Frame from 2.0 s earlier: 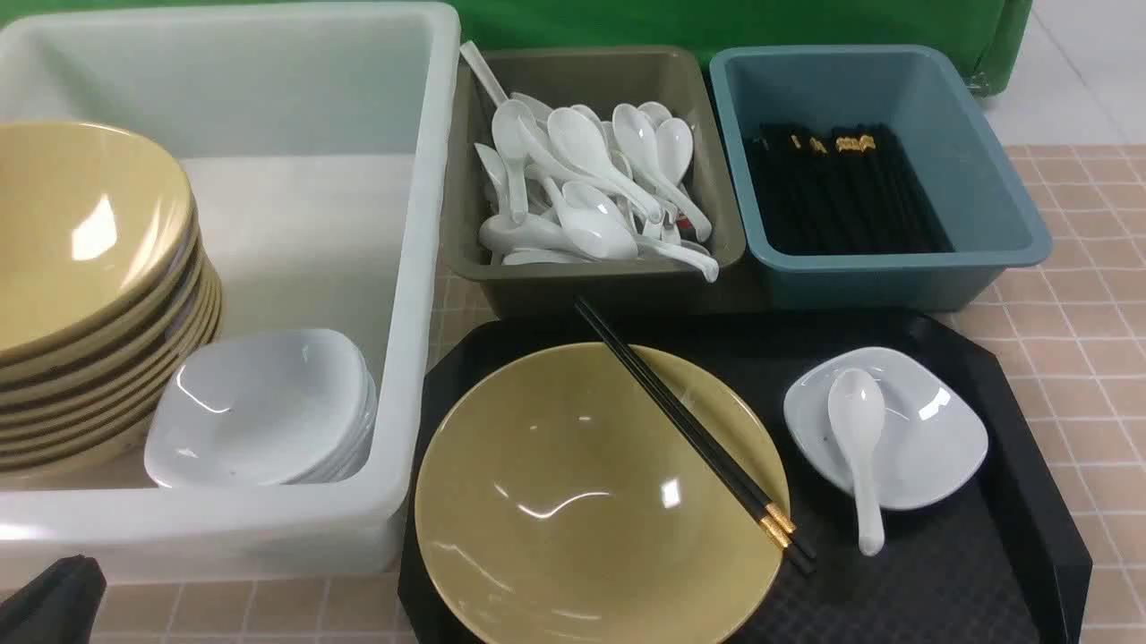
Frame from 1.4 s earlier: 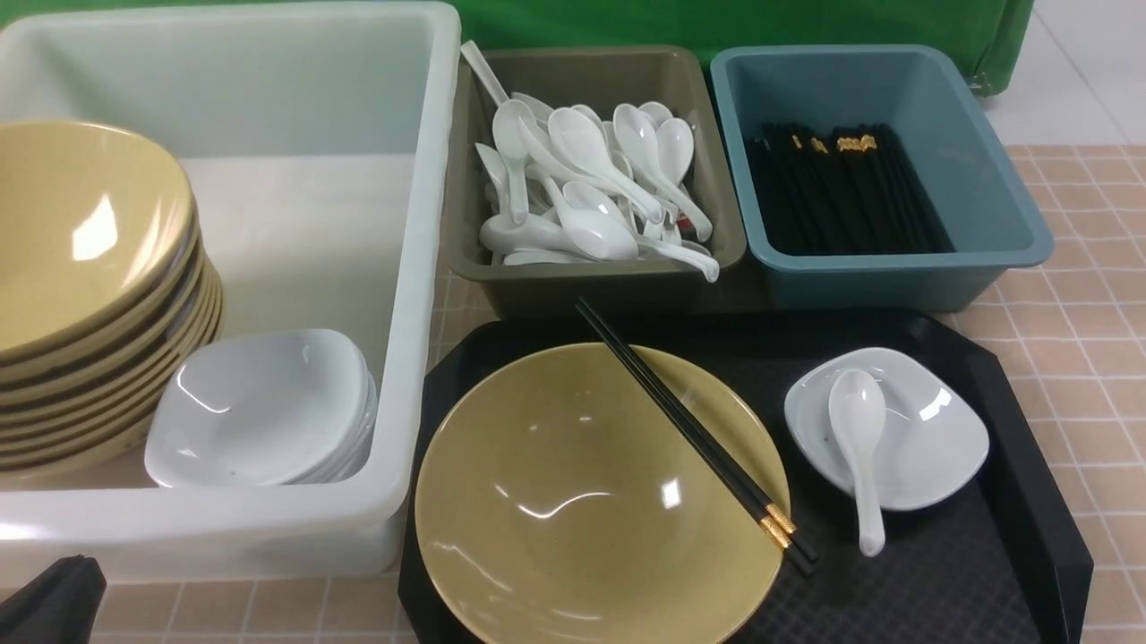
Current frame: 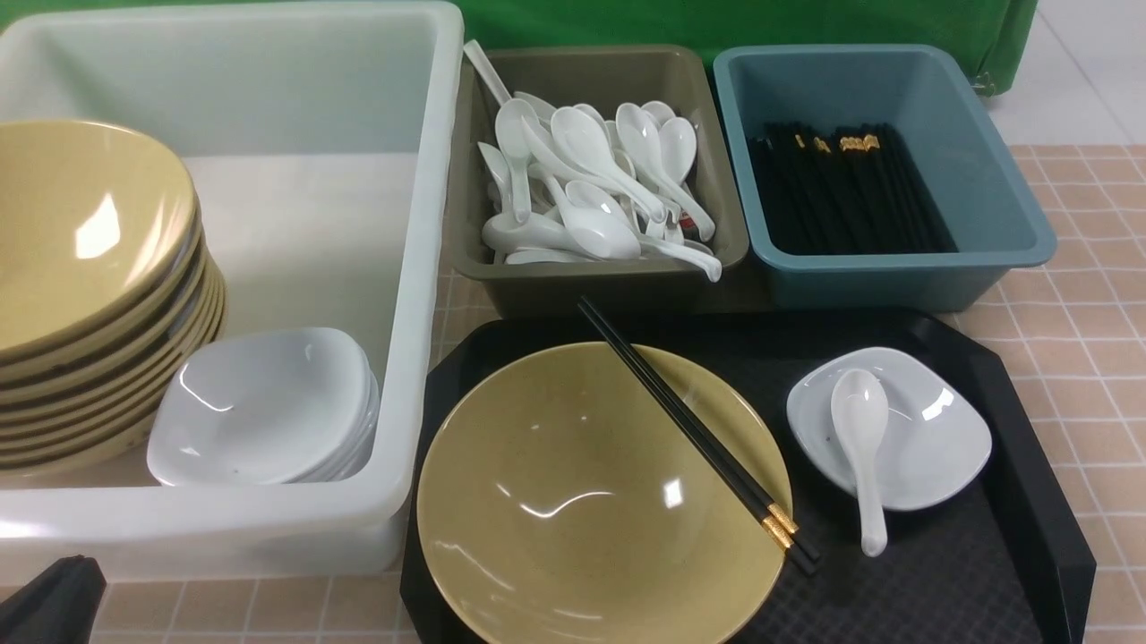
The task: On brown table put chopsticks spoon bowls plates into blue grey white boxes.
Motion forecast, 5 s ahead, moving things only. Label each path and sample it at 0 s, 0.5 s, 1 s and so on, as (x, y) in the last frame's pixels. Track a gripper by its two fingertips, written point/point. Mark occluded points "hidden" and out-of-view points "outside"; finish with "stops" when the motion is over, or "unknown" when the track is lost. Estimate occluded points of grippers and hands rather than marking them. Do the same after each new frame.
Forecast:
black chopsticks with gold bands: (698, 437) (698, 437) (698, 437) (698, 437) (698, 437) (698, 437) (698, 433) (713, 366) (789, 166) (866, 190) (888, 195)
robot's left gripper: (85, 577)/(85, 577) (102, 539)/(103, 539) (84, 496)/(84, 495) (98, 390)/(99, 390) (375, 322)/(375, 322) (384, 310)/(384, 310) (385, 313)/(385, 313) (394, 329)/(394, 329) (567, 109)/(567, 109) (609, 70)/(609, 70) (601, 146)/(601, 146)
robot's right gripper: outside outside outside outside (914, 398)/(918, 393) (699, 413)/(715, 386) (661, 466)/(706, 410) (675, 408)/(689, 392) (775, 98)/(794, 86) (863, 119)/(890, 115) (895, 211)/(963, 191)

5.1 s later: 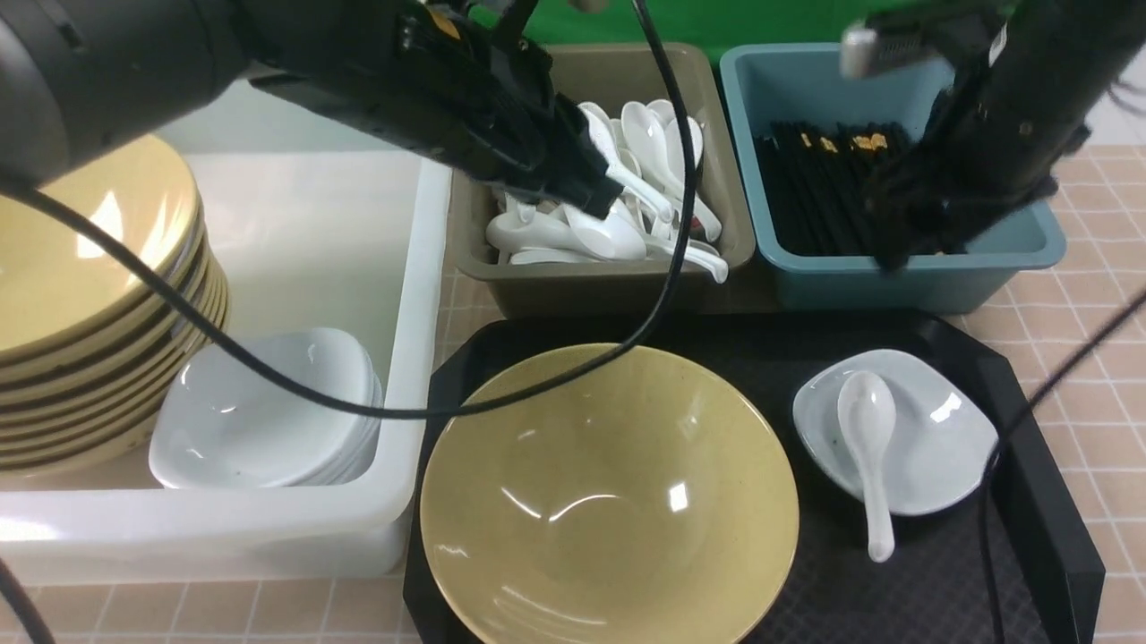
white soup spoon: (868, 453) (883, 460) (898, 467) (913, 474) (791, 148) (600, 140) (598, 138) hidden hidden hidden (598, 138)
large tan bowl: (605, 495) (605, 495) (605, 495) (605, 495) (605, 495) (605, 495) (605, 495) (570, 410) (526, 303) (482, 197) (63, 125)
robot's left gripper: (591, 171)/(592, 172) (582, 208)/(582, 208) (581, 209)/(581, 209) (575, 208)/(575, 208) (325, 170)/(325, 170) (484, 198)/(484, 198) (536, 263)/(551, 277) (552, 355)/(584, 395) (580, 391)/(582, 392) (324, 121)/(325, 121) outside
robot's right gripper: (877, 263)/(945, 240) (844, 469)/(912, 444) (822, 462)/(890, 444) (855, 460)/(874, 452) (745, 98)/(765, 90) (593, 13)/outside (696, 52)/(750, 19) (844, 238)/(865, 215) (837, 219)/(856, 196) (684, 100)/(687, 94) (570, 109)/(573, 102)

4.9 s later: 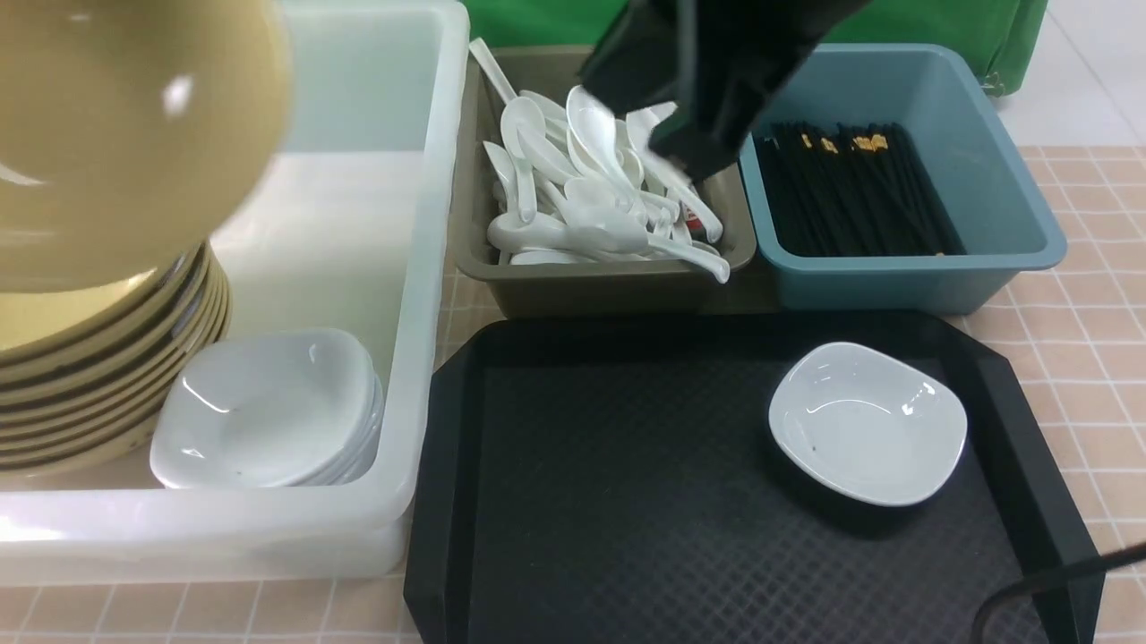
large tan bowl: (75, 107) (14, 193) (18, 222) stops
small white square dish: (868, 424) (868, 424) (868, 424) (868, 424) (868, 424) (823, 383) (710, 281) (374, 199) (263, 342) (270, 361) (266, 374)
robot's left gripper: outside outside outside (222, 97)/(301, 95) (749, 321)/(812, 352) (767, 392)/(822, 417) (758, 330)/(758, 331) (297, 143)/(298, 143) (182, 308)/(183, 309) (170, 313)/(215, 321) (29, 271)/(76, 280)
robot's right gripper: (591, 97)/(594, 90) (562, 119)/(565, 111) (590, 121)/(593, 112) (793, 99)/(800, 90) (1101, 254)/(1111, 247) (1098, 243)/(1110, 234) (1068, 245)/(1079, 236) (633, 278)/(639, 263) (584, 287)/(590, 269) (591, 282)/(597, 264) (716, 211)/(726, 189)

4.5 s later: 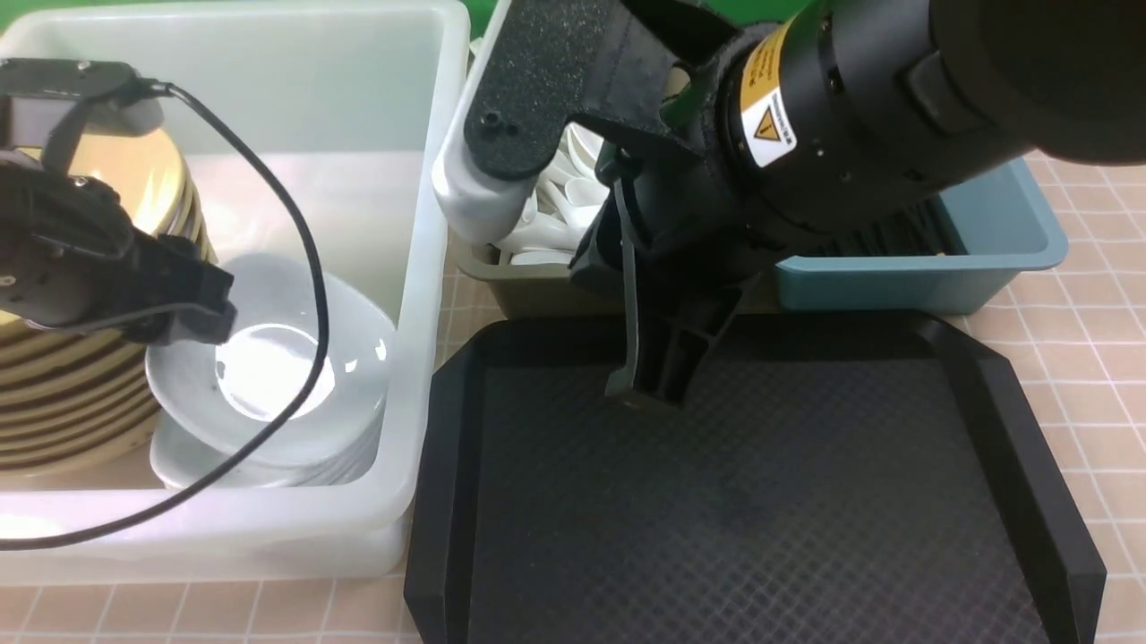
small white square dish: (270, 361) (266, 374) (261, 388) (256, 401) stops
robot's left gripper: (170, 313)/(215, 321) (29, 271)/(76, 280) outside outside outside outside outside outside outside outside (82, 577)/(83, 577)
robot's right gripper: (591, 282)/(597, 264) (716, 211)/(726, 189) (903, 271)/(919, 242) (962, 319)/(980, 286) (963, 347)/(983, 311) outside outside stops

